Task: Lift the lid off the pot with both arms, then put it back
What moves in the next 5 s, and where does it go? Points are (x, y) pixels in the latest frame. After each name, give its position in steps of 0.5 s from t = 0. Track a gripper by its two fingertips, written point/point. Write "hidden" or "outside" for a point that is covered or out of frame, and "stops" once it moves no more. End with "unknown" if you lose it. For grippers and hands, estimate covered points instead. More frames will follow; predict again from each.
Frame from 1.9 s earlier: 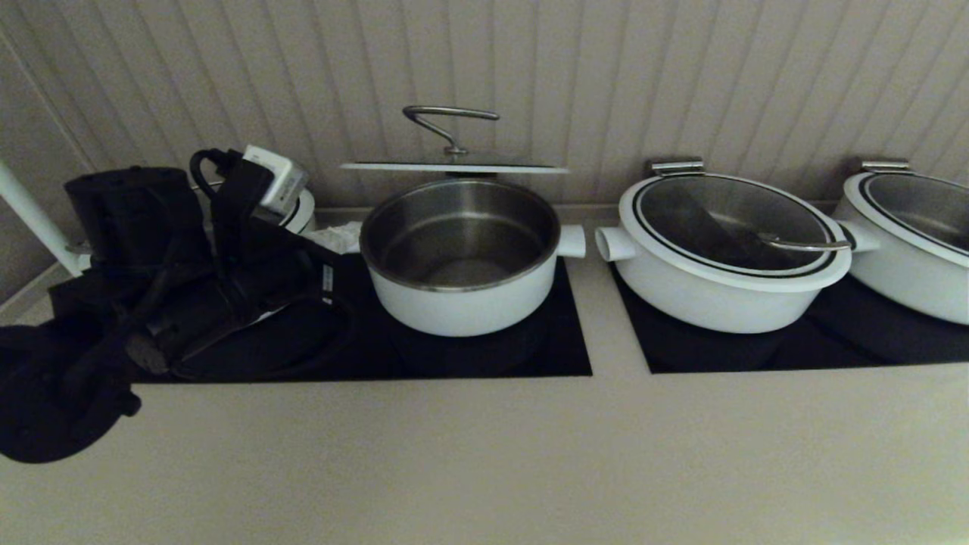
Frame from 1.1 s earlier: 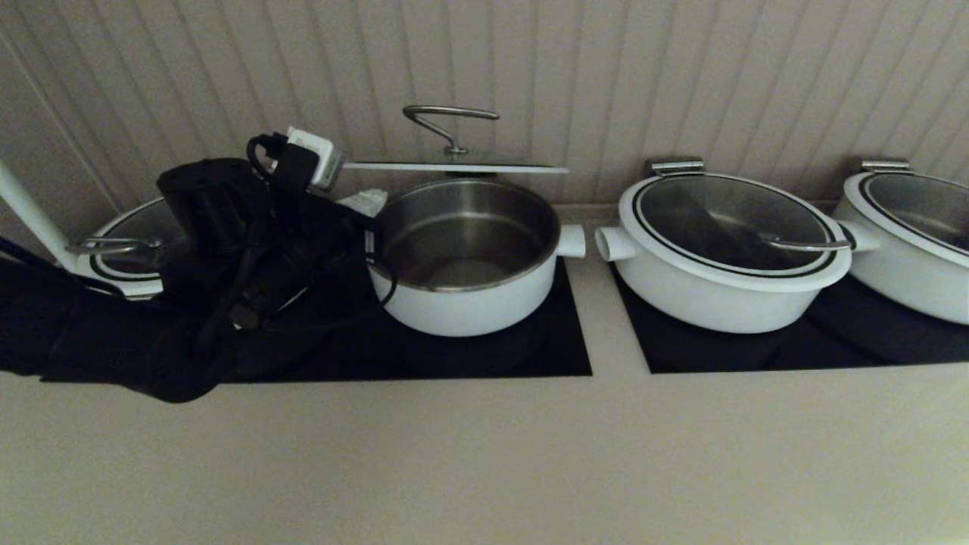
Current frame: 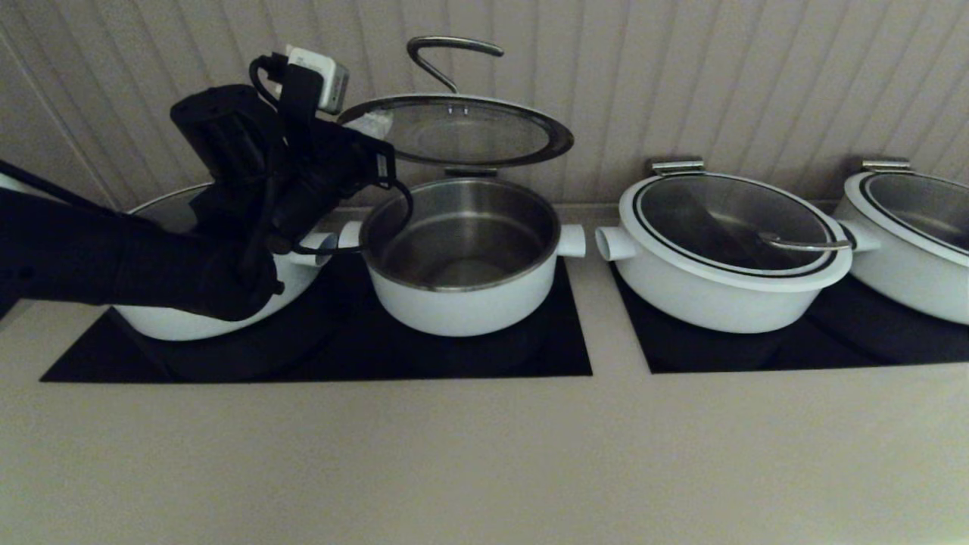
glass pot lid with white rim and metal handle: (454, 130) (456, 111) (456, 109) (457, 105) (454, 101) (453, 98) (453, 103) (453, 114) (453, 115) (453, 118) (454, 123)
robot's left gripper: (386, 107)/(389, 108) (384, 61)/(387, 62) (391, 71)/(393, 72) (394, 66)/(397, 67) (385, 57)/(387, 57) (379, 48)/(381, 48) (378, 58)/(381, 59) (371, 86)/(374, 86) (359, 88)/(361, 88) (346, 23)/(349, 24) (364, 45)/(366, 46)

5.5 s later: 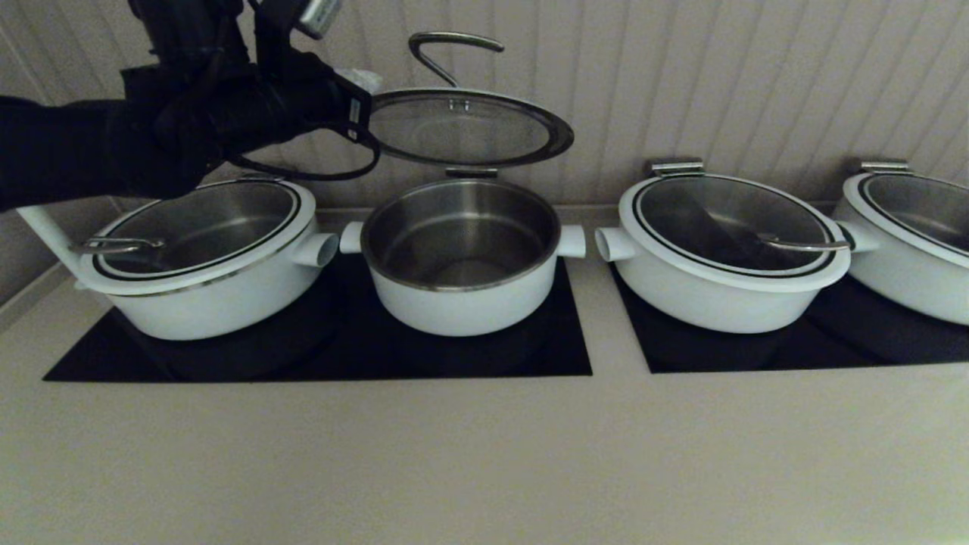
glass pot lid with white rim and metal handle: (454, 127) (454, 134) (454, 140) (454, 145) (454, 149) (454, 155) (454, 166) (454, 181) (456, 197) (456, 206) (457, 213)
robot's left gripper: (381, 77)/(383, 78) (386, 89)/(388, 90) (381, 77)/(384, 79) (380, 79)/(382, 80) (385, 106)/(387, 107) (389, 116)/(391, 118) (388, 141)/(390, 142) (399, 168)/(401, 169) (402, 193)/(404, 194) (402, 204)/(404, 205) (405, 225)/(407, 226)

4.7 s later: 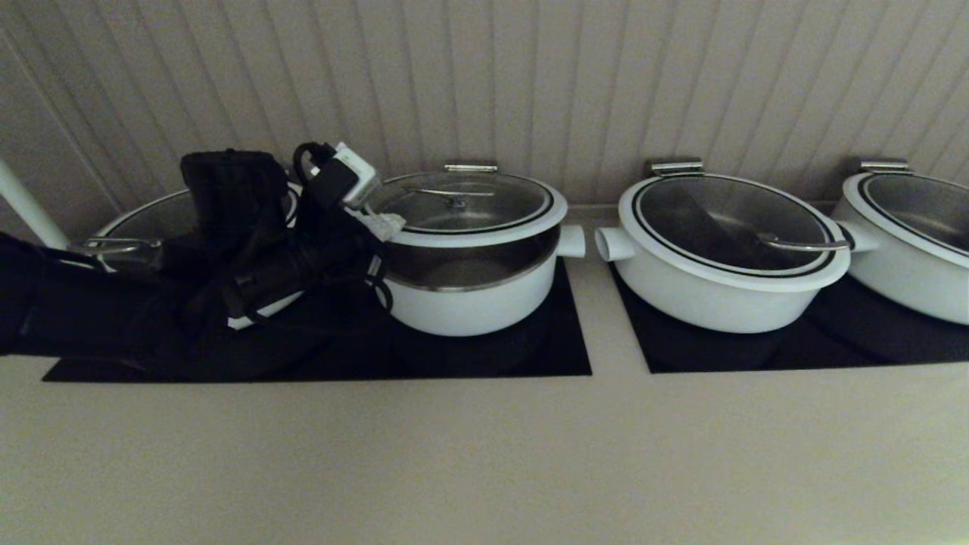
glass pot lid with white rim and metal handle: (456, 209) (457, 217) (458, 227) stops
robot's left gripper: (403, 215)/(405, 217) (406, 230)/(408, 231) (410, 244)/(411, 245) (414, 264)/(415, 266) (414, 268)/(415, 269) (390, 262)/(392, 263) (325, 283)/(327, 285) (262, 315)/(265, 316) (198, 334)/(201, 335) (140, 397)/(144, 399) (73, 500)/(78, 501)

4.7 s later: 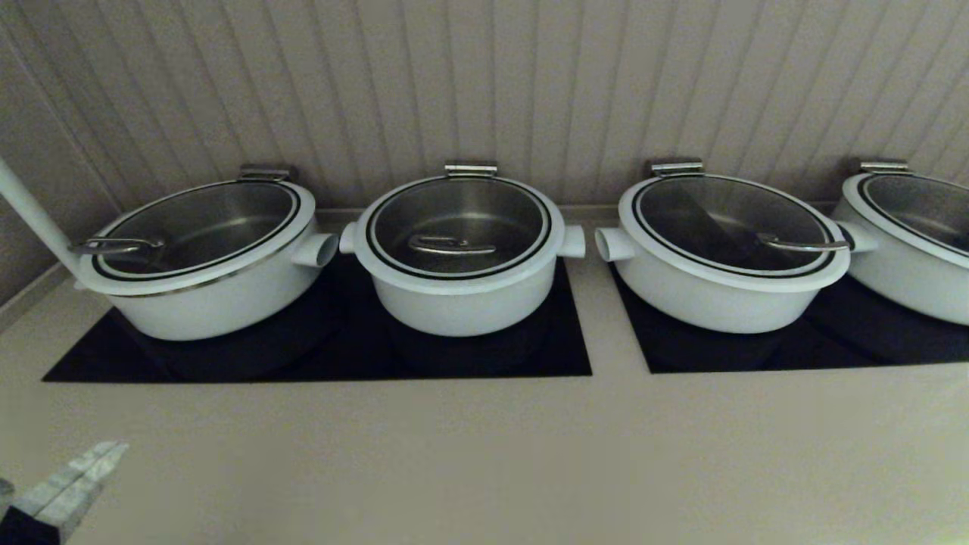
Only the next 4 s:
robot's left gripper: (114, 444)/(119, 445) (48, 541)/(53, 541) outside outside outside stops

